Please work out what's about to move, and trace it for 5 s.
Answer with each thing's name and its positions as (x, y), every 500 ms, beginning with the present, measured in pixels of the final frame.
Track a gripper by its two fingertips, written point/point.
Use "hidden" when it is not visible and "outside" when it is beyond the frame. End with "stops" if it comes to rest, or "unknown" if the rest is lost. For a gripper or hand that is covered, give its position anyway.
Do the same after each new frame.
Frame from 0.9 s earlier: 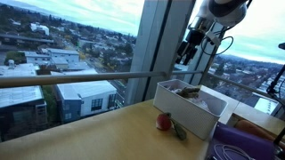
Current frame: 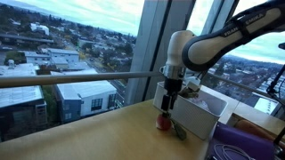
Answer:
red plush radish with green leaves: (170, 125) (170, 125) (170, 125) (170, 126) (172, 132) (174, 131) (169, 100) (186, 67) (196, 75) (194, 87) (190, 88)
gripper: (170, 109)/(165, 117) (169, 117)/(166, 130) (166, 108)/(164, 120) (168, 107)/(164, 117) (166, 123)/(161, 134) (167, 123)/(164, 128) (164, 95)/(163, 96) (182, 61)/(181, 61) (193, 69)/(192, 69) (193, 78)/(188, 79) (193, 73)/(186, 75)

